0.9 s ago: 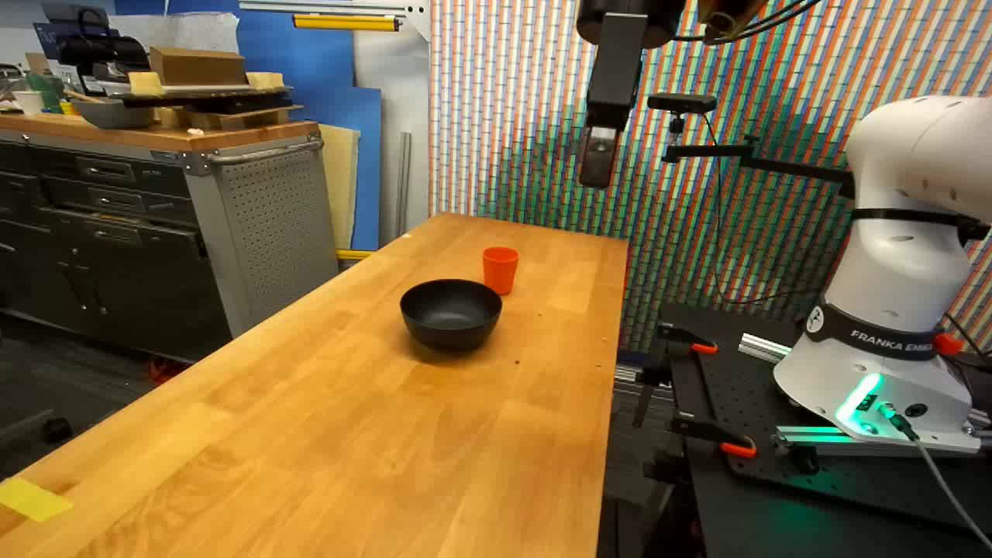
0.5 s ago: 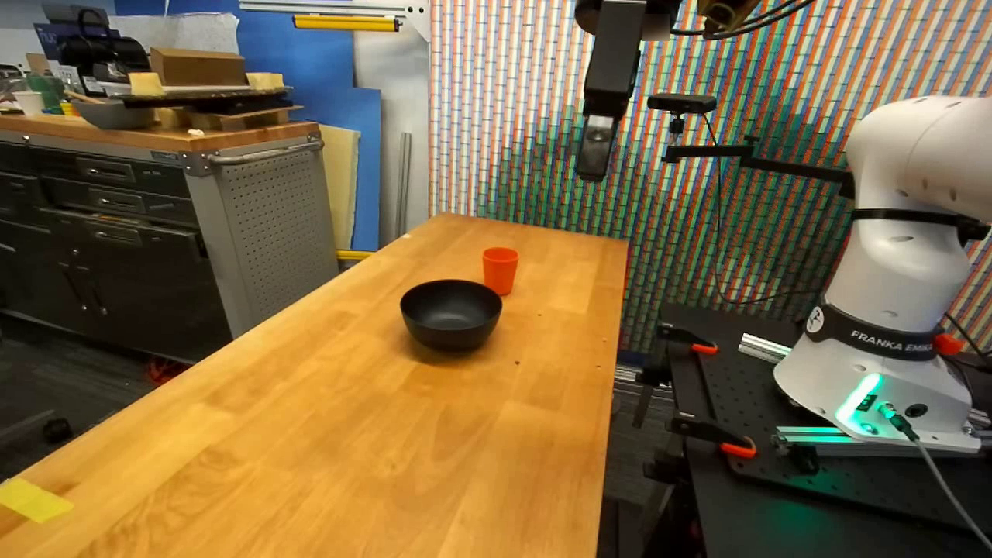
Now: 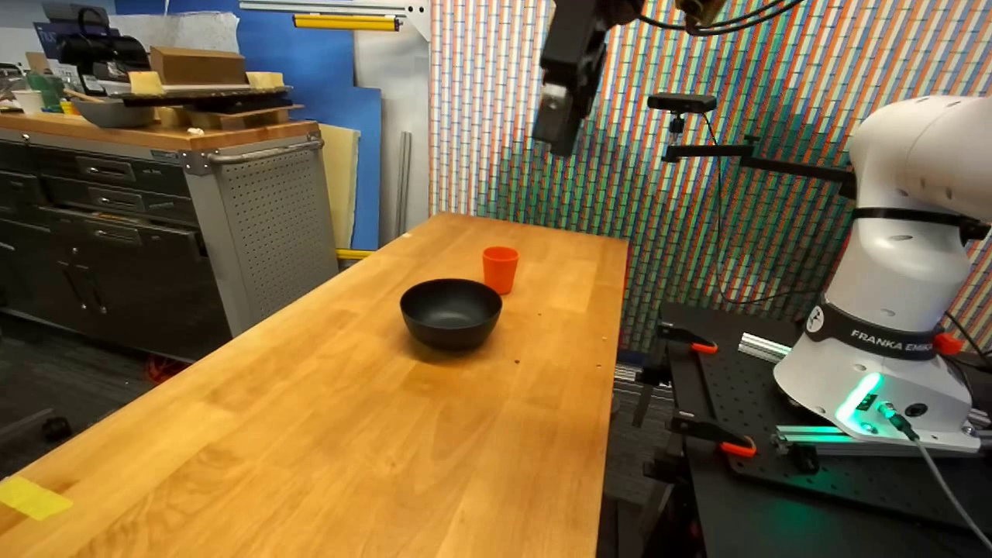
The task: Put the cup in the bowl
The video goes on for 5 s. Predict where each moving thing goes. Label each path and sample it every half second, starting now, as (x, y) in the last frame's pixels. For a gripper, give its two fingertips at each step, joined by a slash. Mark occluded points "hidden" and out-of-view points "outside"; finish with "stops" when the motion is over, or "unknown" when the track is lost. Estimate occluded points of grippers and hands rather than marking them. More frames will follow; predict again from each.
gripper: (558, 155)/(544, 144) (520, 65)/(487, 39) (574, 107)/(540, 103) (604, 137)/(569, 142) (582, 173)/(547, 183) (561, 205)/(527, 219) (541, 225)/(508, 239) (533, 239)/(501, 250) (526, 262)/(511, 268) (516, 263)/(515, 263) (518, 228)/(516, 229)

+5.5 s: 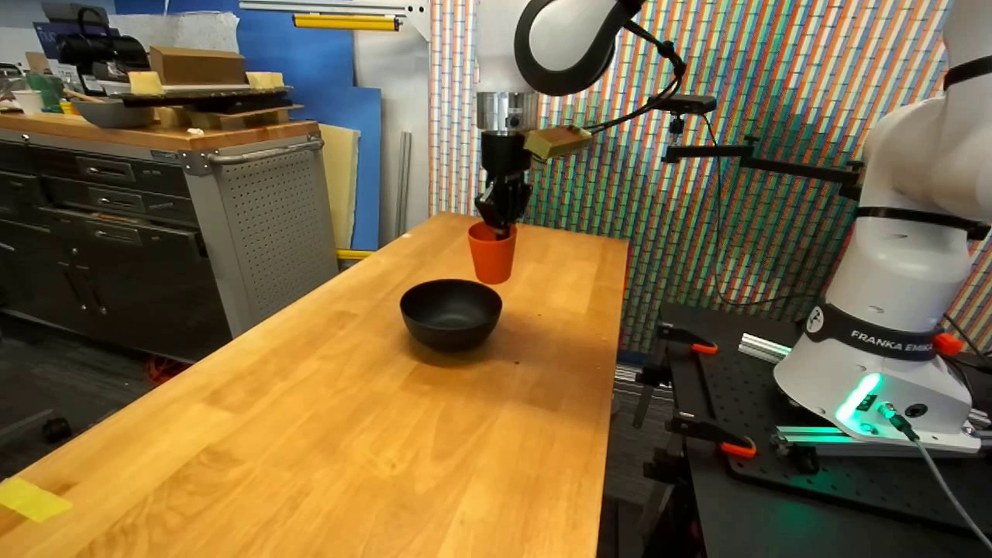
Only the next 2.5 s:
orange plastic cup: (493, 251) (463, 283) (451, 294) (454, 302) stops
gripper: (505, 246)/(503, 247) (474, 276)/(472, 277) (465, 287)/(463, 288) (471, 295)/(468, 297) (478, 283)/(458, 295) (485, 220)/(452, 236)

